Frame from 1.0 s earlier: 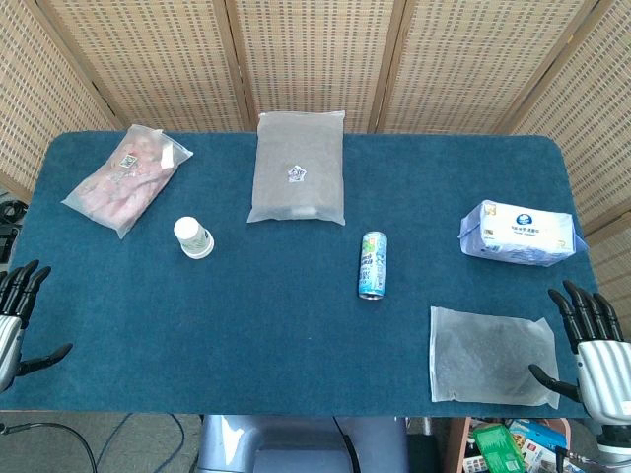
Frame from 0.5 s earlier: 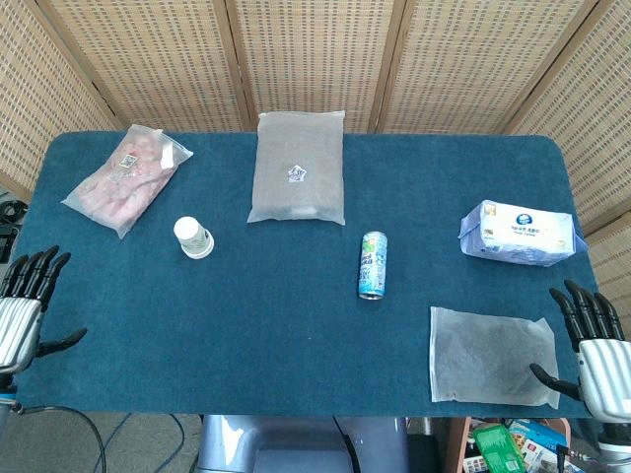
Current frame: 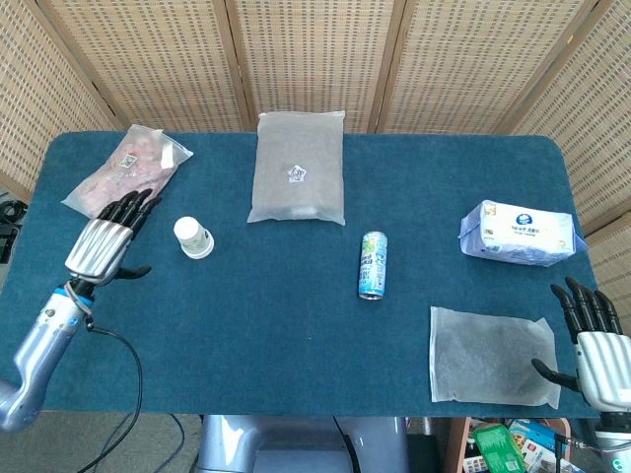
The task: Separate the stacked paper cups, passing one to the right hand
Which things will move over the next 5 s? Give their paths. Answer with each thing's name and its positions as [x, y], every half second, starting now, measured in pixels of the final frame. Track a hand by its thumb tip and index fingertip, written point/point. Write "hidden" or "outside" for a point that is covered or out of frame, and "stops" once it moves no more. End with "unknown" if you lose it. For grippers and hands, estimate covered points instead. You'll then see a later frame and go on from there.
stack of white paper cups: [194, 237] [194, 237] [194, 237] [194, 237] [196, 236] [206, 231] [233, 230] [273, 236] [329, 239] [364, 243] [367, 247]
single white paper cup: [196, 240] [196, 240] [196, 240] [196, 240] [197, 238] [209, 233] [238, 231] [278, 237] [334, 242] [369, 246] [372, 250]
left robot hand: [151, 268]/[161, 198] [176, 260]/[195, 198] [189, 255]/[205, 206] [186, 250]/[197, 210] [190, 247]/[196, 214] [200, 243]/[200, 210] [225, 241]/[221, 209] [262, 246]/[258, 214] [316, 248]/[317, 215] [351, 252]/[351, 218] [357, 256]/[357, 221]
right robot hand: [533, 361]/[552, 286] [544, 358]/[568, 283] [546, 357]/[570, 283] [547, 356]/[571, 282] [546, 356]/[571, 283] [539, 351]/[556, 277] [515, 327]/[512, 257] [480, 292]/[460, 236] [453, 269]/[430, 221] [429, 262]/[408, 226] [404, 269]/[390, 241]

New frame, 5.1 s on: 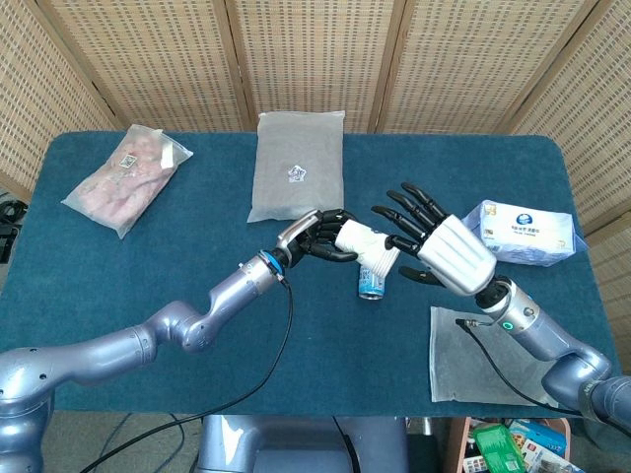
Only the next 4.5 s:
stack of white paper cups: [367, 247] [368, 248] [368, 248] [368, 249] [368, 249] [369, 249] [362, 245] [316, 223] [244, 214] [180, 227]
single white paper cup: [372, 250] [373, 251] [373, 251] [373, 251] [373, 251] [374, 252] [379, 253] [402, 257] [417, 265] [430, 277]
left robot hand: [357, 256]/[357, 222] [358, 257]/[359, 223] [358, 256]/[359, 223] [358, 257]/[359, 223] [359, 258]/[359, 224] [360, 258]/[361, 225] [354, 254]/[355, 222] [310, 234]/[308, 203] [237, 225]/[236, 193] [174, 239]/[178, 206]
right robot hand: [399, 270]/[386, 243] [391, 263]/[379, 244] [389, 263]/[377, 247] [387, 264]/[377, 252] [387, 265]/[380, 256] [388, 266]/[382, 258] [395, 265]/[390, 258] [422, 266]/[419, 261] [436, 271]/[431, 265] [441, 278]/[431, 269]

